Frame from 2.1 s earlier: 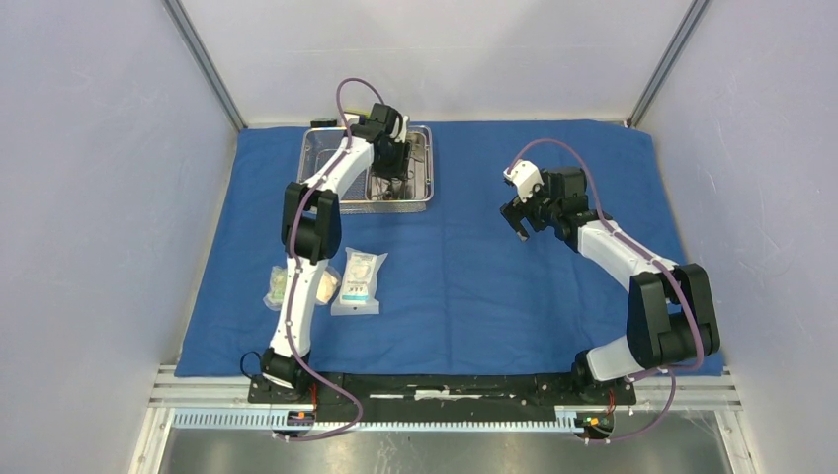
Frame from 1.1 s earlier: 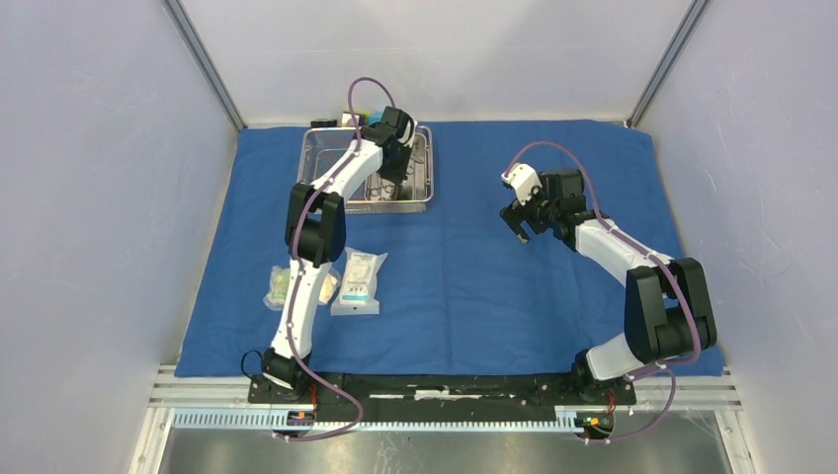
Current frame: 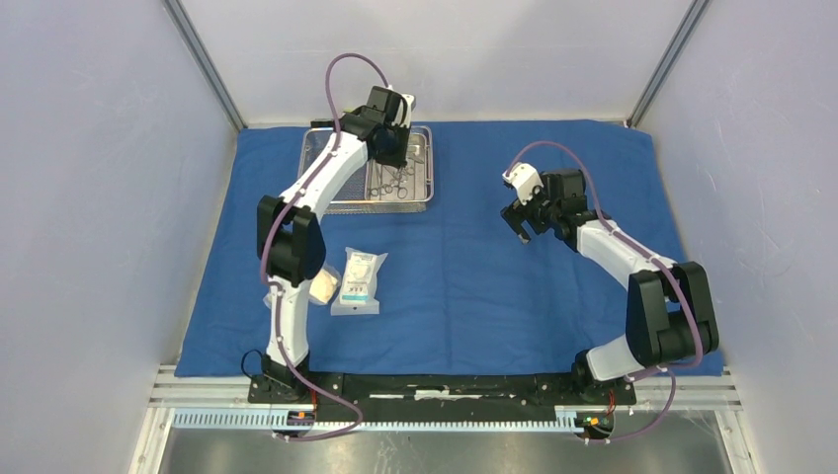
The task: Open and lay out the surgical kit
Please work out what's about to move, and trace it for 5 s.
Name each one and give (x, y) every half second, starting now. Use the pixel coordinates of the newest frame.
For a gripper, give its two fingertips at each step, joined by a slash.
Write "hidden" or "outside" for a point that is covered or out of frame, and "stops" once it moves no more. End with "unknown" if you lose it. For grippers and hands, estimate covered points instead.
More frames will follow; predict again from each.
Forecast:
steel ring-handled forceps: (397, 173) (429, 201) (450, 231) (457, 253) (465, 273) (474, 279) stops
robot's left gripper: (404, 165)/(405, 165) (434, 188)/(436, 188) (470, 229)/(472, 229) (474, 248)/(476, 248) (466, 261)/(468, 261) (475, 266)/(477, 266) (477, 275)/(478, 275) stops
robot's right gripper: (514, 227)/(539, 203) (534, 211)/(565, 190) (558, 208)/(594, 190) (580, 222)/(619, 211) (570, 240)/(606, 229) stops

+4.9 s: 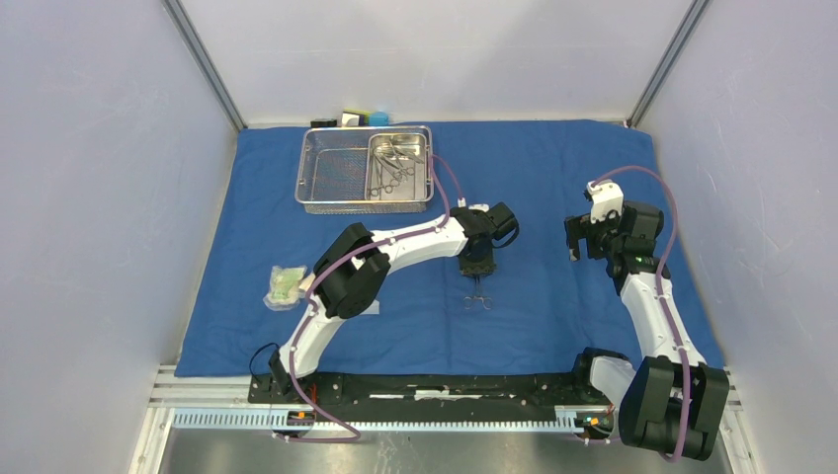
robot's left gripper: (473, 275)/(483, 274) (462, 250)/(490, 250) (411, 184)/(446, 187) (391, 150)/(418, 153) (386, 176)/(408, 178) (393, 178)/(402, 179) (395, 169)/(401, 170) (368, 150)/(390, 150) (323, 155)/(349, 153) (326, 163)/(352, 163) (345, 162)/(368, 159)
robot's right gripper: (568, 240)/(604, 230) (564, 242)/(599, 231) (544, 235)/(574, 218) (530, 238)/(558, 218) (532, 241)/(560, 221) (532, 241)/(560, 221) (532, 242)/(559, 221) (484, 191)/(507, 165) (408, 143)/(426, 121) (402, 158)/(414, 142) (400, 150)/(414, 133)

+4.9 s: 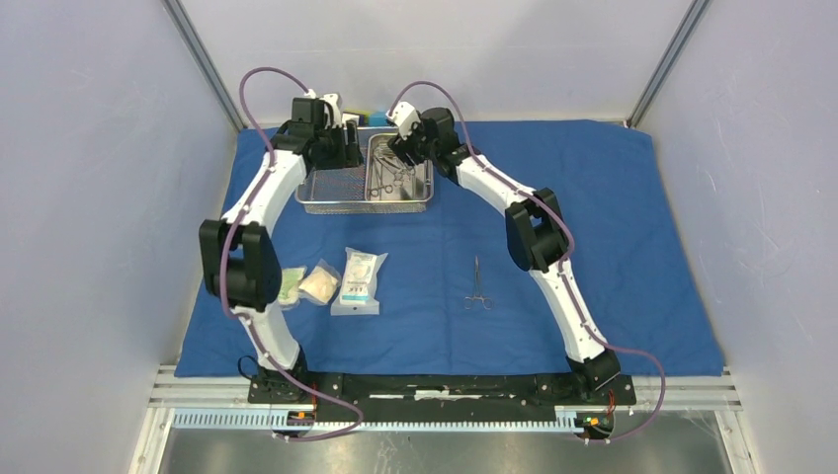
robot's left gripper: (339, 163)/(363, 161) (392, 153)/(407, 145) (407, 157)/(419, 148) (405, 150)/(415, 142) (399, 156)/(410, 148) (399, 154)/(410, 146) (398, 151)/(408, 142) (398, 149)/(407, 137) (403, 148)/(408, 141) stops
robot's right gripper: (398, 153)/(413, 136) (463, 116)/(484, 100) (488, 161)/(509, 145) (490, 164)/(510, 149) (490, 168)/(510, 152) (490, 171)/(511, 156) (491, 173)/(511, 158) stops

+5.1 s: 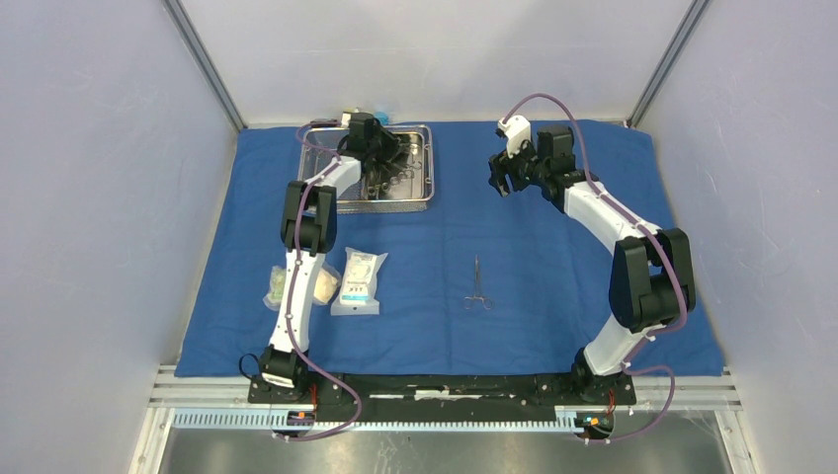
robot's left gripper: (408, 143)/(408, 143) (405, 149)/(407, 145) (397, 148)/(407, 143) (389, 135)/(405, 133) (388, 148)/(401, 141) (388, 156)/(400, 150) (383, 150)/(398, 147) (381, 139)/(397, 134) (384, 146)/(398, 138) (394, 147)/(404, 137) (397, 147)/(403, 140)

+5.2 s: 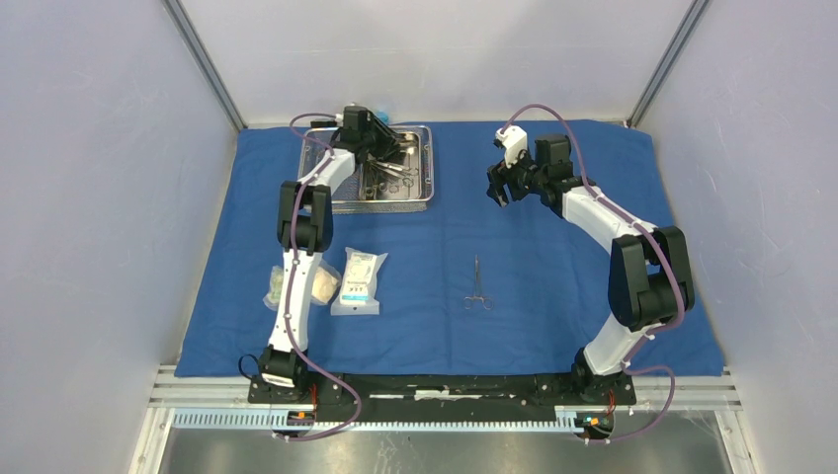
robot's left gripper: (397, 147)/(402, 139) (397, 145)/(399, 143) (398, 145)/(398, 145) (394, 145)/(399, 138) (394, 143)/(396, 140) (394, 140)/(394, 140) (396, 138)/(396, 138) (387, 141)/(401, 138) (384, 137)/(408, 145) (386, 134)/(405, 153) (387, 153)/(405, 168)

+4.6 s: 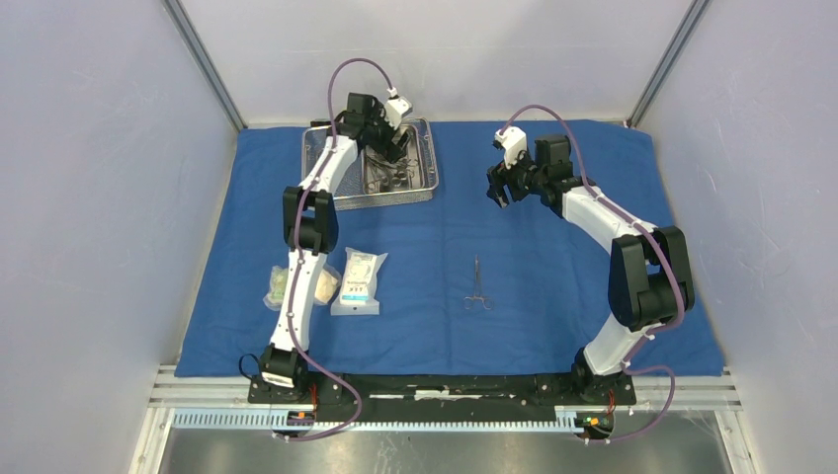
metal instrument tray: (369, 164) (369, 164) (369, 164) (369, 164) (369, 164) (367, 167) (363, 172) (359, 178) (356, 182) stops
robot's left gripper: (386, 135)/(404, 154) (387, 154)/(405, 170) (384, 160)/(401, 176) (383, 170)/(397, 189) (386, 183)/(395, 201) (384, 207)/(386, 213) (379, 218)/(380, 223) (370, 218)/(370, 222) (365, 223)/(364, 225) (365, 216)/(365, 229) (365, 166)/(369, 185)

